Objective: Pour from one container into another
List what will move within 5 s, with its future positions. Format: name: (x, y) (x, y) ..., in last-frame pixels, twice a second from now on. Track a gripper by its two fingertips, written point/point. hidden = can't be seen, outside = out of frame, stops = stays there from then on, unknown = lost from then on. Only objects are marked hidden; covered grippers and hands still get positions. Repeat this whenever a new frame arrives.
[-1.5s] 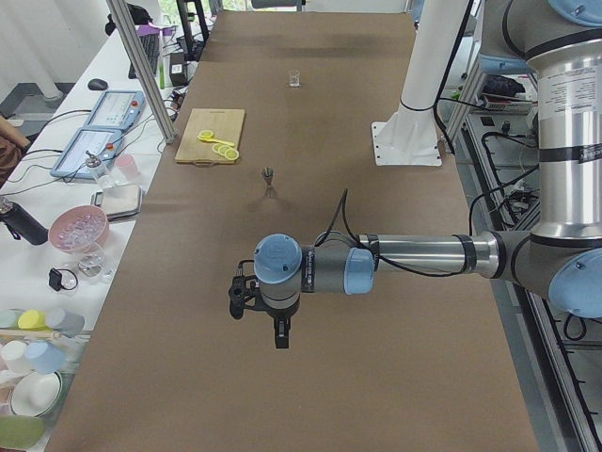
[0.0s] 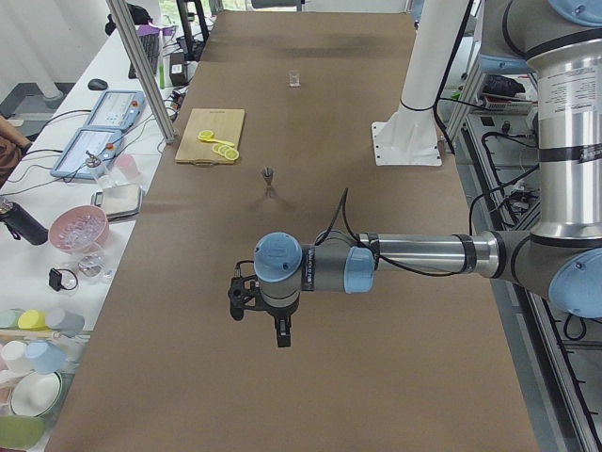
robot's left gripper: (284, 338)/(282, 303) (284, 338)/(282, 303) (284, 339)/(282, 304) (284, 339)/(282, 304) (283, 336)/(281, 301) (280, 312)/(278, 279) (268, 258)/(266, 230) (267, 212)/(265, 187) (277, 175)/(276, 152) (289, 155)/(288, 134) (299, 151)/(299, 131)
robot's right gripper: (305, 7)/outside (304, 4)/outside (302, 3)/outside (301, 3)/outside (302, 6)/outside (298, 13)/(289, 6) (289, 14)/(279, 9) (287, 12)/(275, 7) (288, 14)/(276, 9) (288, 20)/(277, 15) (300, 27)/(288, 23)

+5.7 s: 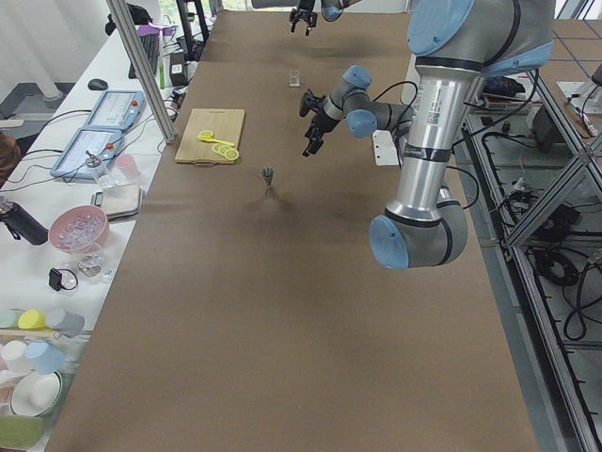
robot's left gripper: (304, 157)/(306, 140) (297, 167)/(299, 152) (294, 178)/(291, 161) (290, 181)/(287, 164) (285, 183)/(282, 166) (277, 185)/(274, 169) (273, 187)/(270, 172) (271, 190)/(268, 174) (270, 191)/(267, 175) stops
robot's right gripper: (307, 40)/(294, 37) (303, 52)/(288, 49) (301, 56)/(286, 54) (304, 55)/(288, 54) (305, 54)/(289, 53) (307, 56)/(292, 55) (308, 63)/(292, 62) (307, 69)/(291, 68) (305, 74)/(289, 73) stops

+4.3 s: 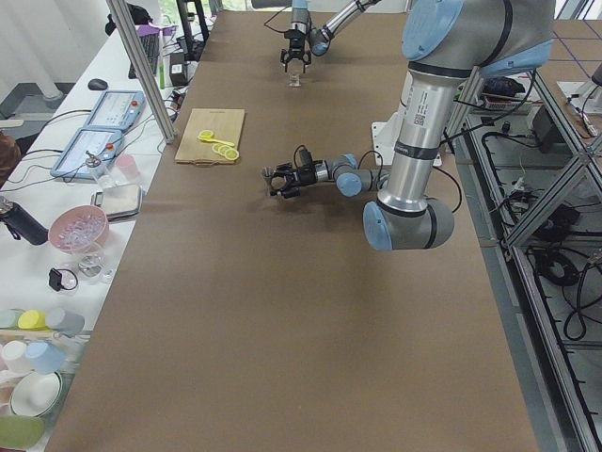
steel jigger: (269, 182) (269, 182) (268, 183) (266, 175) (263, 160) (265, 147) (270, 137) (275, 126) (280, 119) (283, 114) (287, 110)
robot's left gripper: (270, 193)/(267, 178) (269, 192)/(266, 179) (266, 189)/(264, 180) (262, 185)/(262, 181) (256, 169)/(256, 166) (262, 147)/(262, 144) (269, 129)/(271, 126) (273, 127)/(275, 125) (273, 124)/(276, 121) (278, 118)/(281, 116) (286, 111)/(290, 109)

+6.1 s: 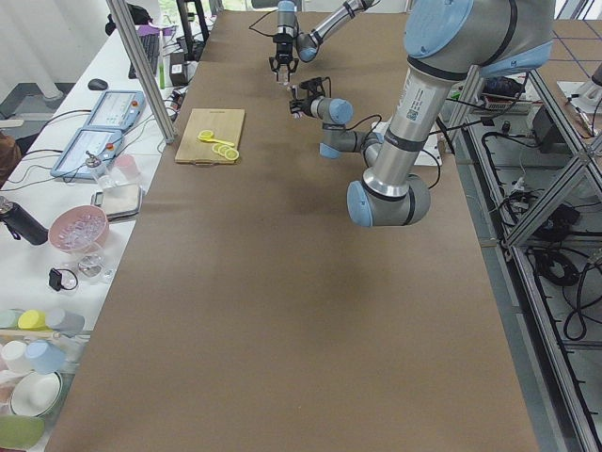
steel jigger: (294, 102) (298, 100) (302, 99) (306, 98) stops
small clear glass cup: (283, 76) (282, 70) (281, 64) (280, 58) (292, 57) (296, 64) (296, 66) (297, 67) (301, 66) (306, 65) (308, 66)
robot's left gripper: (292, 104)/(296, 102) (297, 102)/(302, 101) (303, 101)/(307, 101) stops
robot's right gripper: (288, 84)/(278, 83) (284, 81)/(274, 81) (283, 73)/(273, 71) (291, 63)/(280, 61) (298, 65)/(288, 63) (302, 73)/(291, 71) (302, 76)/(291, 73) (302, 76)/(291, 74) (304, 75)/(293, 73) (311, 73)/(299, 72) (315, 75)/(304, 73)

